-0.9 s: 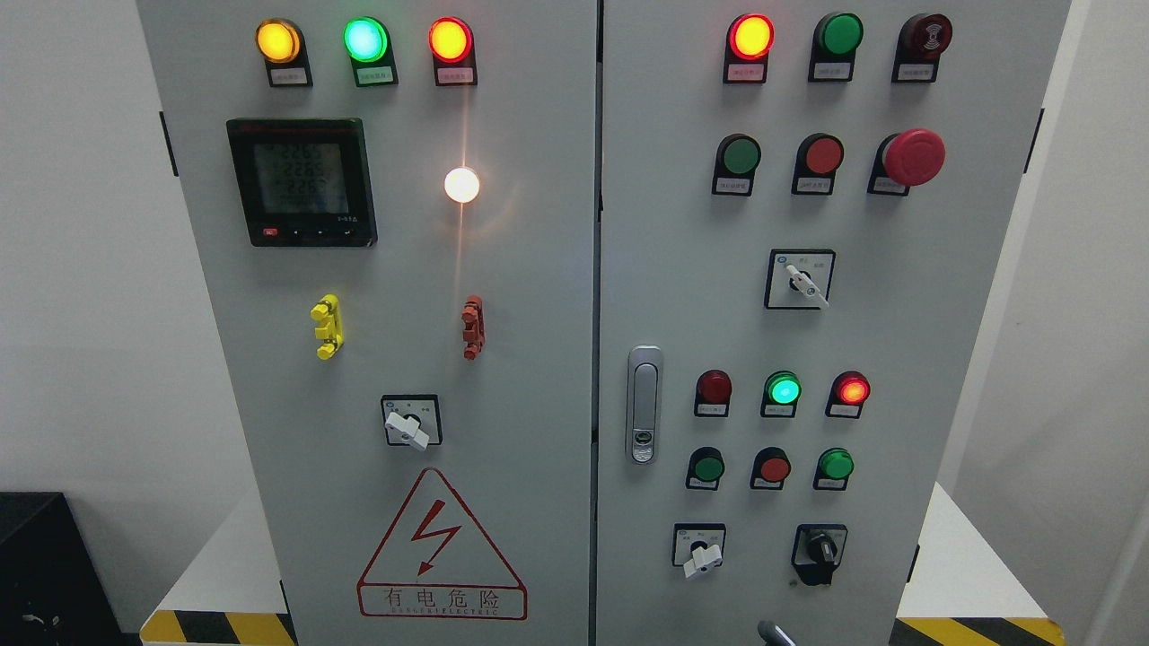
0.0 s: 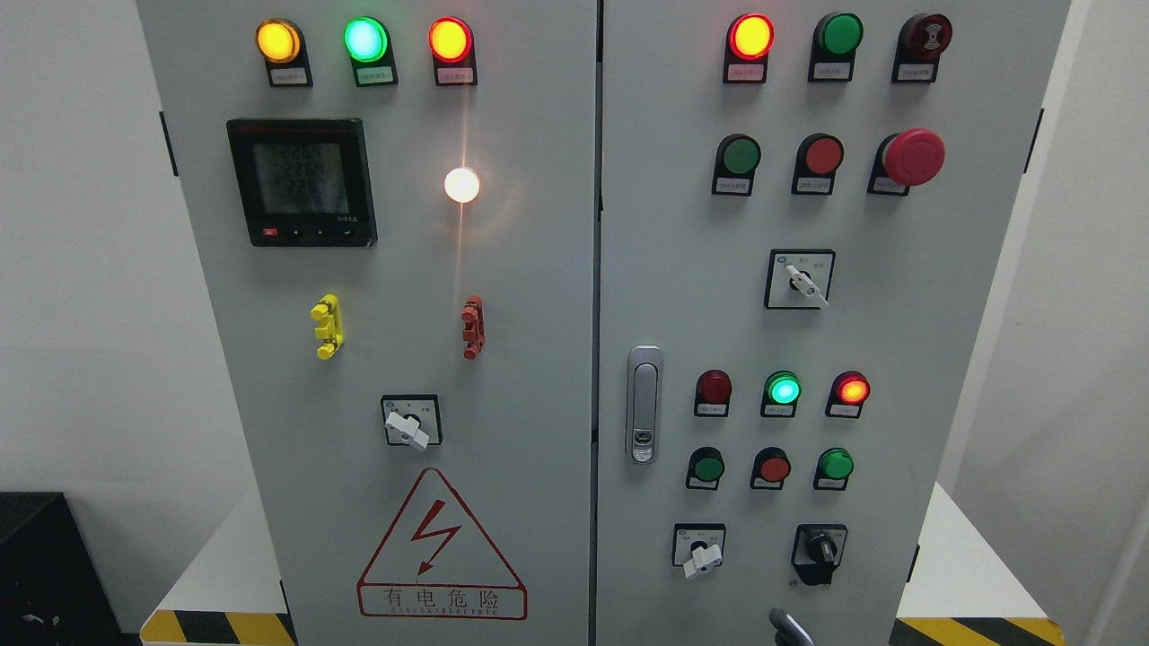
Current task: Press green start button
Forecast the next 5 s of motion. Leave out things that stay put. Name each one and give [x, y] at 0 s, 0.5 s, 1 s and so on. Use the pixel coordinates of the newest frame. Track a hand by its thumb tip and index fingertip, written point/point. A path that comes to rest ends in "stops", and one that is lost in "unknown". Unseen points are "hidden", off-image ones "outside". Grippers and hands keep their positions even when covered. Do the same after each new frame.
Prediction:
grey robot hand: [736, 644]/[776, 614] [744, 644]/[795, 587] [742, 644]/[797, 559] [725, 644]/[774, 529] [715, 626]/[765, 515] [711, 598]/[758, 490] [692, 583]/[735, 480] [677, 574]/[716, 473] [671, 572]/[706, 472] stops

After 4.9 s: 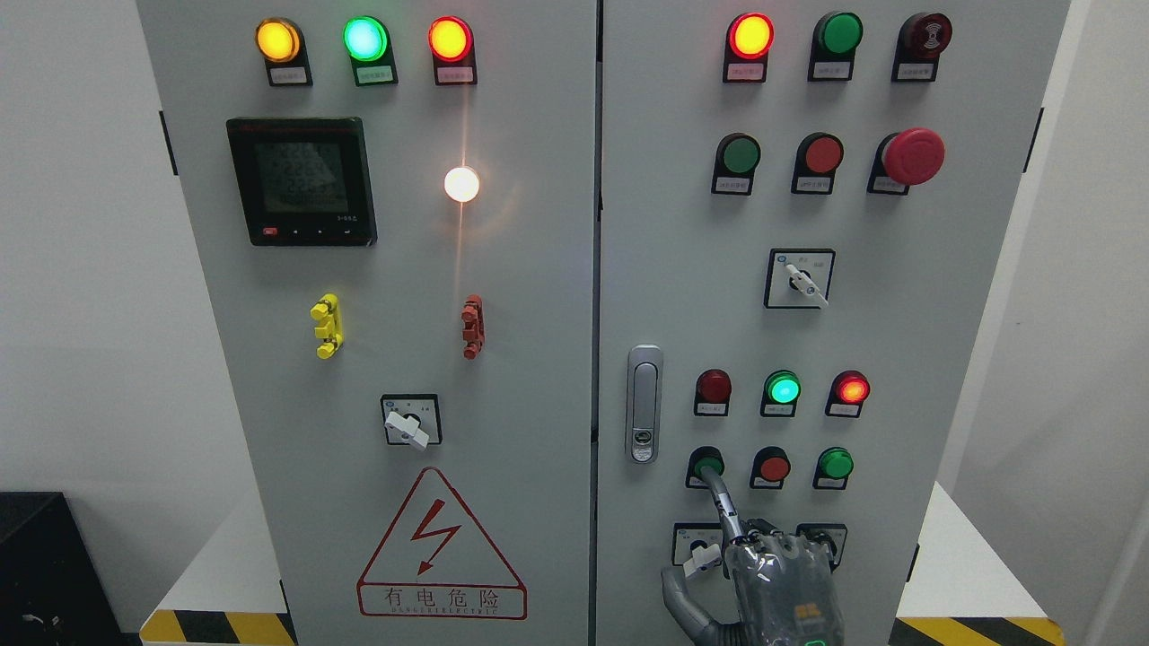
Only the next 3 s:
grey robot hand: [670, 571]/[704, 470] [670, 569]/[704, 470] [672, 568]/[706, 470] [673, 566]/[709, 469] [677, 566]/[712, 469] [694, 583]/[733, 484] [709, 603]/[758, 502]

